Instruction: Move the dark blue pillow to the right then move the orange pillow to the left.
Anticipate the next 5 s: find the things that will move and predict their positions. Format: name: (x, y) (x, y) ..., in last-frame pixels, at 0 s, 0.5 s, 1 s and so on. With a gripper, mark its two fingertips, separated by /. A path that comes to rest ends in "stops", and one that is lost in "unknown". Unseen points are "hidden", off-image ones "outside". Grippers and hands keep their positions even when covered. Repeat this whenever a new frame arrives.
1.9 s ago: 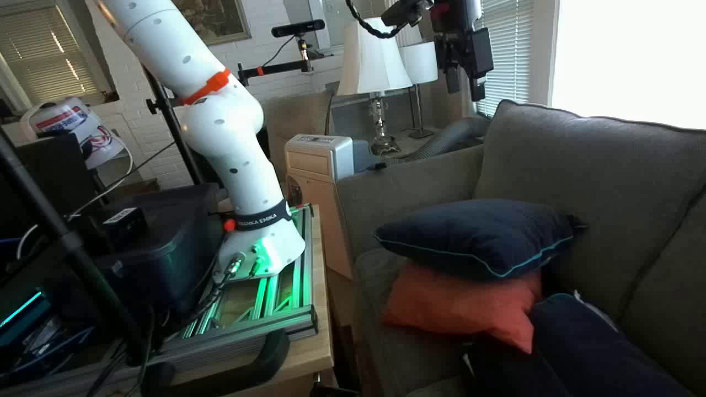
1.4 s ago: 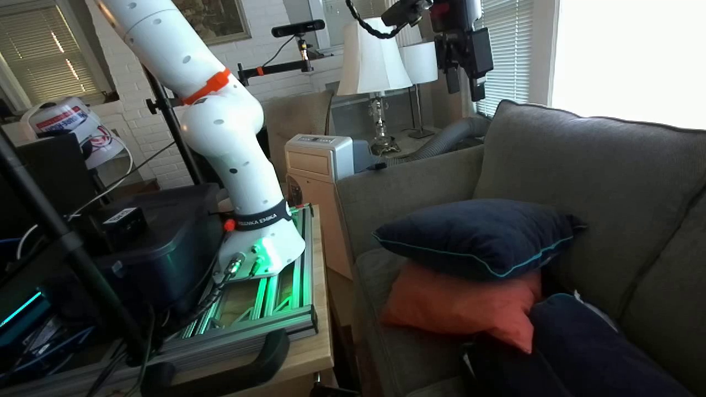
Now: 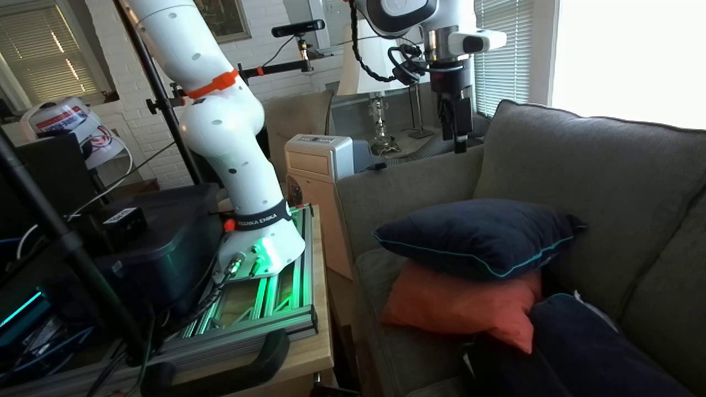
gripper: (461, 153)/(448, 141) (457, 178)/(443, 161) (455, 208)/(440, 189) (451, 230)/(440, 209) (454, 225)/(445, 201) (456, 233)/(444, 210) (483, 241)/(470, 219) (489, 270)/(489, 246) (501, 264)/(507, 239) (512, 257)/(517, 230) (497, 279)/(514, 252)

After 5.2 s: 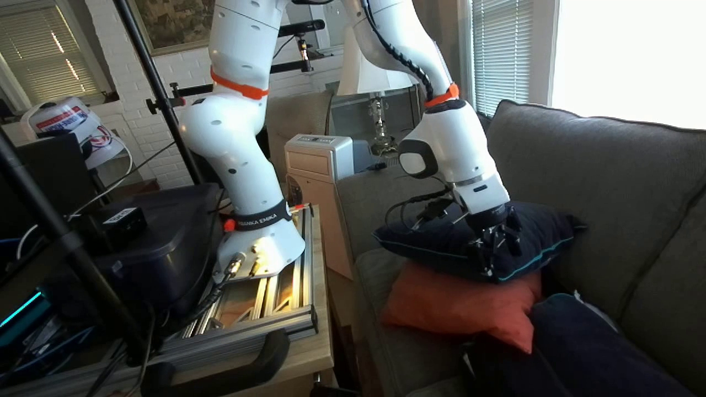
dark blue pillow with teal piping: (478, 240) (478, 240) (479, 239) (481, 232) (482, 225) (487, 215) (493, 205) (531, 203) (572, 227) (606, 252) (611, 291)
gripper: (495, 281)/(515, 255) (493, 274)/(512, 250) (496, 266)/(504, 257) (498, 240)/(500, 237) (500, 217)/(502, 213) (526, 195)/(528, 191) (558, 178)/(558, 173) (611, 165)/(611, 160) (694, 161)/(693, 157) outside outside

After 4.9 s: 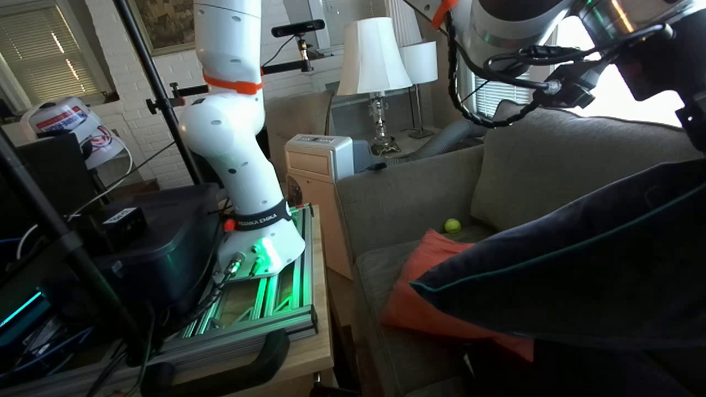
dark blue pillow with teal piping: (612, 271) (607, 346) (603, 344) (601, 351) stops
gripper: outside outside outside (611, 191)/(606, 173) (533, 217)/(541, 193) (476, 240)/(485, 217) (454, 250)/(457, 226) (460, 269)/(465, 243) (467, 278)/(475, 253) (453, 306)/(475, 286) (464, 304)/(484, 284)

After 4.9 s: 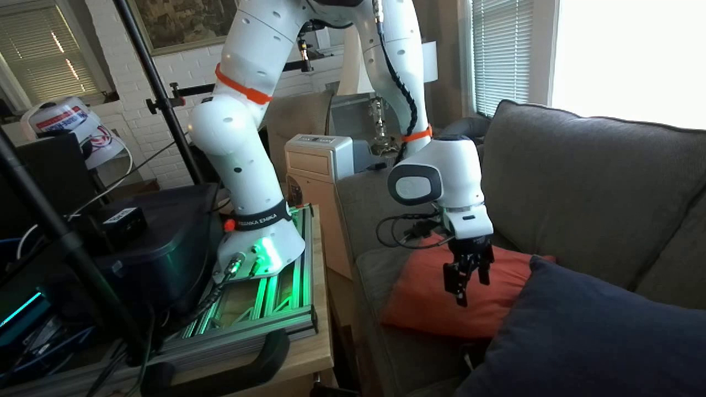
orange pillow: (466, 291) (466, 291) (466, 291) (466, 292) (466, 294) (466, 293) (464, 286) (464, 276) (466, 265) (467, 254) (469, 241)
gripper: (463, 304)/(483, 284) (471, 305)/(490, 284) (476, 305)/(495, 281) (483, 317)/(499, 290) (487, 323)/(496, 305) (490, 313)/(492, 309) (481, 291)/(483, 289) (478, 260)/(479, 258) (481, 235)/(481, 233) (486, 216)/(485, 214) (489, 199)/(487, 197)

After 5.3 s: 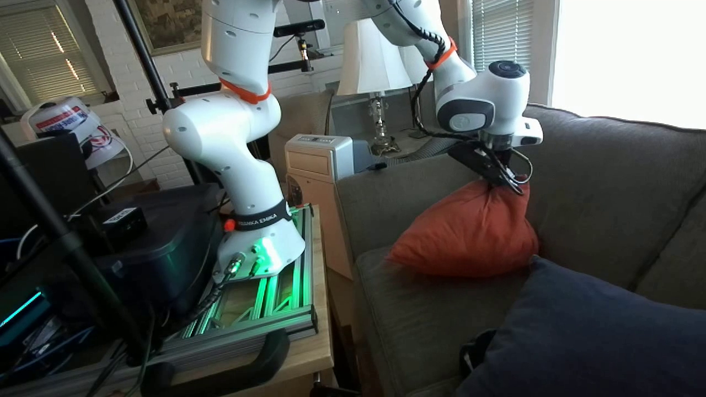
orange pillow: (470, 234) (476, 223) (477, 221) (477, 220) (478, 218) (481, 216) (481, 218) (482, 220) (482, 220) (481, 213) (479, 208)
gripper: (490, 190)/(488, 188) (495, 175)/(493, 174) (490, 166)/(488, 165) (490, 165)/(488, 164) (491, 169)/(488, 168) (491, 160)/(488, 160) (480, 151)/(477, 152) (471, 155)/(469, 155) (475, 158)/(473, 158) (473, 150)/(471, 151) (469, 146)/(467, 146)

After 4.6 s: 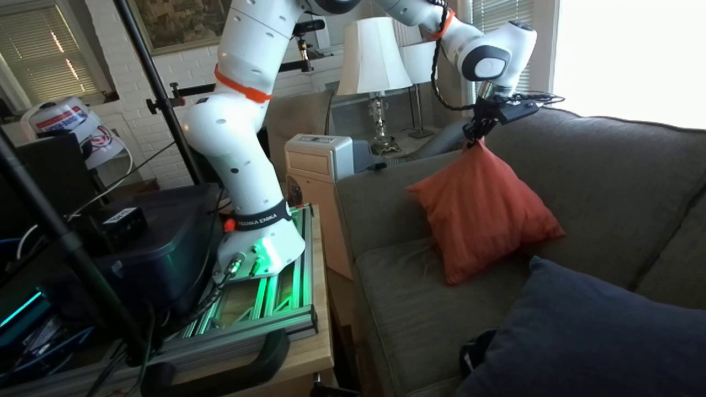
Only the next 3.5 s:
gripper: (472, 148)/(470, 149) (468, 145)/(466, 145) (468, 138)/(465, 139) (486, 125)/(469, 130) (506, 115)/(478, 118) (496, 112)/(468, 107) (505, 123)/(474, 118) (514, 120)/(480, 116)

